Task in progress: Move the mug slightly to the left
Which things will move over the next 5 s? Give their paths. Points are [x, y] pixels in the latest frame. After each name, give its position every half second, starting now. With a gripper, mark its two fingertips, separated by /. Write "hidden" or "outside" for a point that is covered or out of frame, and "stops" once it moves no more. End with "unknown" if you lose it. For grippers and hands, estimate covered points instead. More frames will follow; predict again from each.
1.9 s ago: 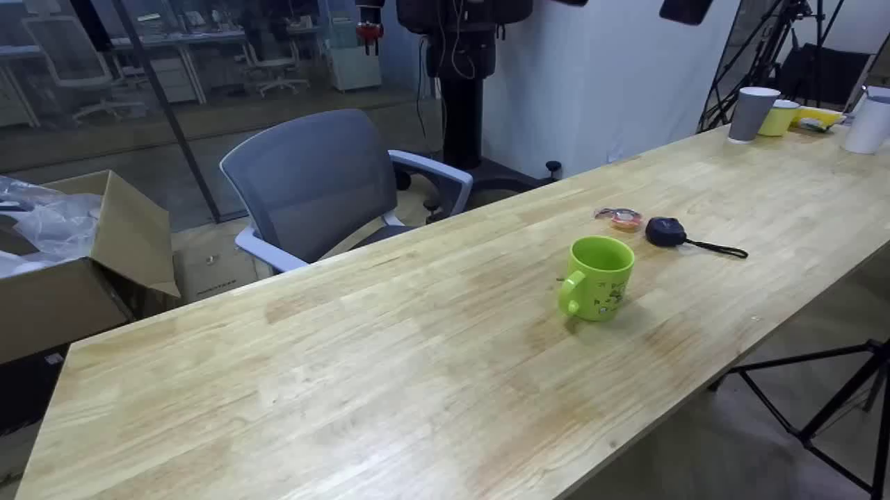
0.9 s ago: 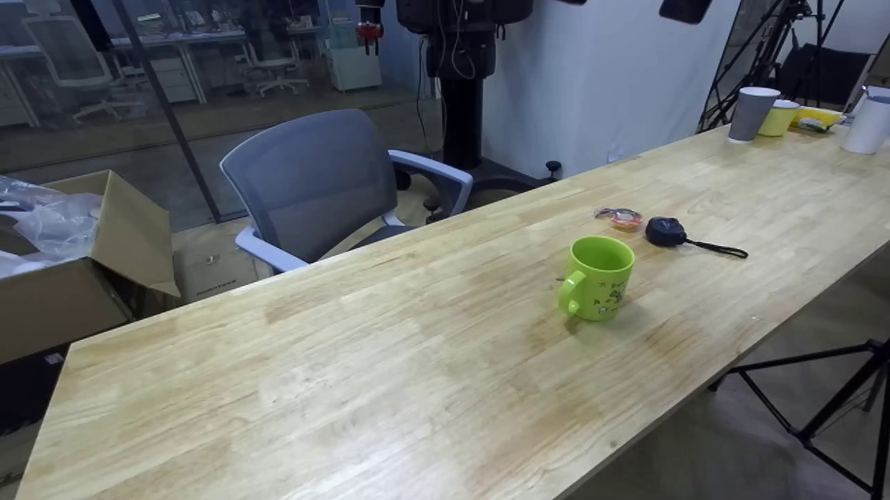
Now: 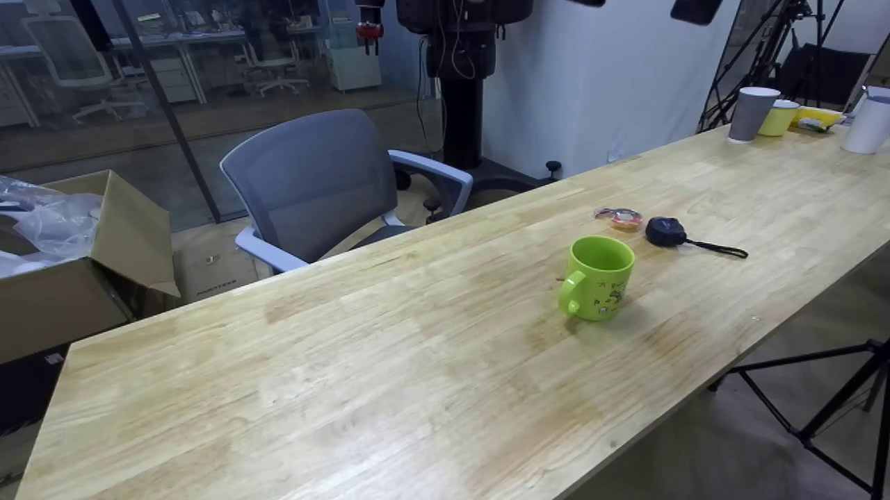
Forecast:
gripper: [685, 11]/outside [714, 9]/outside [702, 46]/[623, 38] [696, 97]/[621, 97] [703, 137]/[631, 142] [702, 139]/[633, 145] [703, 152]/[636, 157] [704, 157]/[638, 162] [705, 157]/[638, 162] [707, 172]/[641, 178] [701, 190]/[637, 197]

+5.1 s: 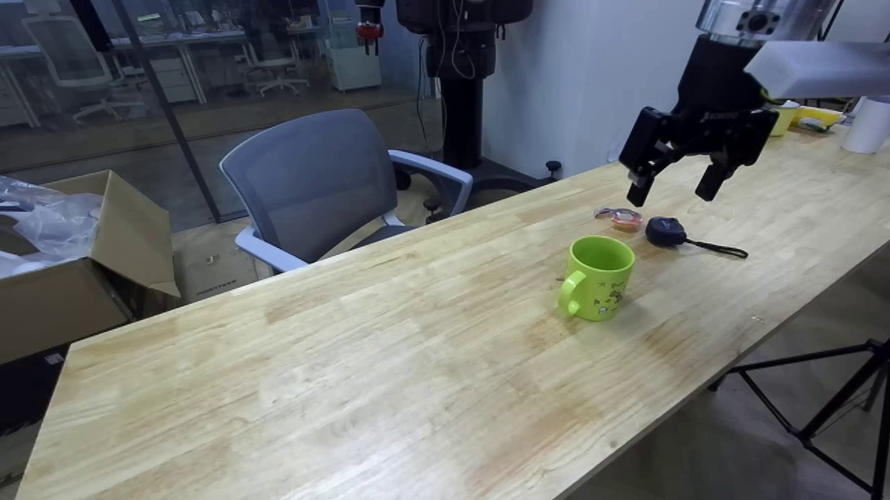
green mug: [598, 278] [598, 278] [598, 278] [598, 278] [598, 278] [598, 278] [598, 278] [598, 278] [599, 274] [601, 265] [604, 255]
gripper: [701, 196]/[638, 202] [699, 215]/[638, 219] [692, 218]/[633, 221] [680, 227]/[623, 227] [668, 232]/[613, 232] [650, 235]/[593, 236] [644, 239]/[587, 239] [656, 246]/[597, 245] [656, 257]/[605, 255] [643, 270]/[622, 269] [638, 259]/[632, 258]

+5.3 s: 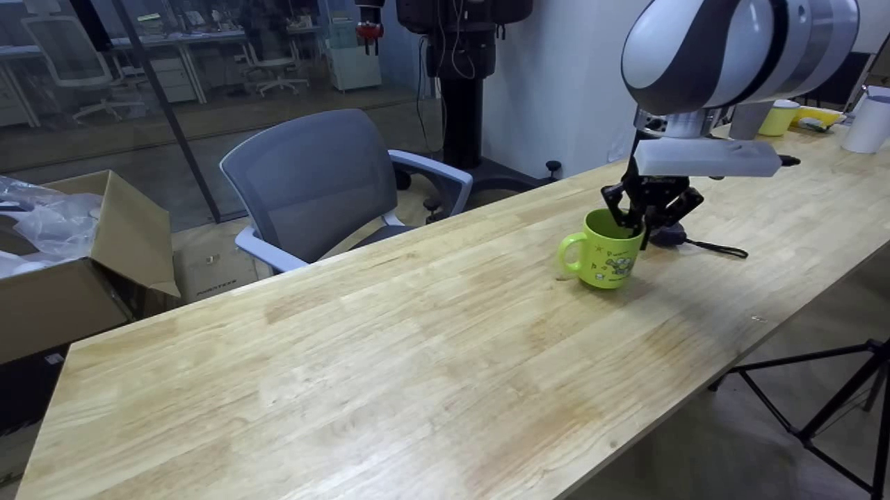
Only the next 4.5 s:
green mug: [605, 250] [599, 244] [589, 240] [561, 242] [529, 247] [518, 257] [526, 272] [538, 284] stops
gripper: [639, 246]/[633, 246] [636, 237]/[629, 237] [623, 238]/[617, 237] [594, 239]/[588, 239] [561, 244]/[555, 244] [550, 254]/[544, 254] [558, 269]/[552, 269] [574, 281]/[568, 281] [582, 279]/[568, 280] [610, 269]/[566, 274]

